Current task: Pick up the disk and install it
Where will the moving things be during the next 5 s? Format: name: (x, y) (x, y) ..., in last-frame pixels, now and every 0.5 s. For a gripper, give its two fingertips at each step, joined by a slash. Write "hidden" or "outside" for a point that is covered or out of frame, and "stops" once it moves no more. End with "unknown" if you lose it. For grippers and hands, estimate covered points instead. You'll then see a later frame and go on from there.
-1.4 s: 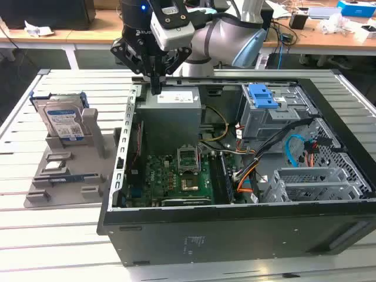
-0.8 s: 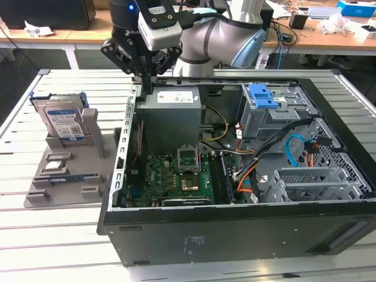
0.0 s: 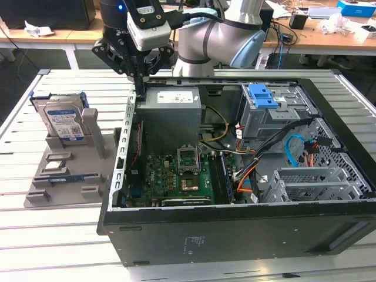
gripper: (142, 91)/(142, 91) (135, 91)/(135, 91) (131, 91)/(131, 91) (125, 91)/(125, 91) (119, 92)/(119, 92) (115, 92)/(115, 92) (108, 92)/(108, 92) (104, 92)/(104, 92) (100, 92)/(100, 92) (96, 92)/(96, 92) (90, 92)/(90, 92)

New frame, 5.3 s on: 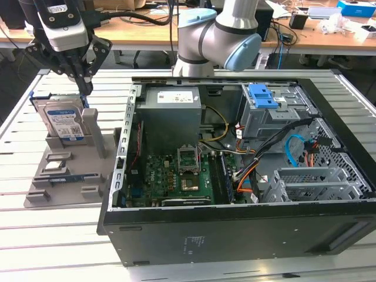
gripper: (87, 92)/(87, 92) (82, 92)/(82, 92) (77, 92)/(77, 92) (72, 92)/(72, 92) (68, 92)/(68, 92) (63, 92)/(63, 92) (59, 92)/(59, 92) (55, 92)/(55, 92) (48, 92)/(48, 92) (43, 93)/(43, 93) (39, 93)/(38, 93)

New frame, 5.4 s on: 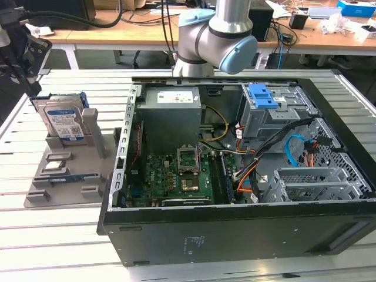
gripper: (34, 93)/(34, 93) (28, 93)/(28, 93) (24, 93)/(24, 93) (20, 91)/(20, 91) (18, 91)/(18, 91) stops

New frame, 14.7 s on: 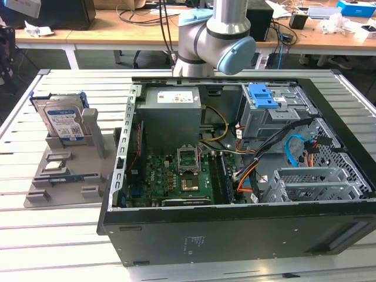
gripper: (10, 92)/(10, 92) (10, 92)/(10, 92) (10, 92)/(10, 92) (10, 92)/(10, 92) (10, 92)/(10, 92) (9, 93)/(9, 93) (9, 93)/(9, 93) (9, 93)/(9, 93) (10, 91)/(9, 94) (11, 83)/(5, 100) (11, 83)/(5, 100)

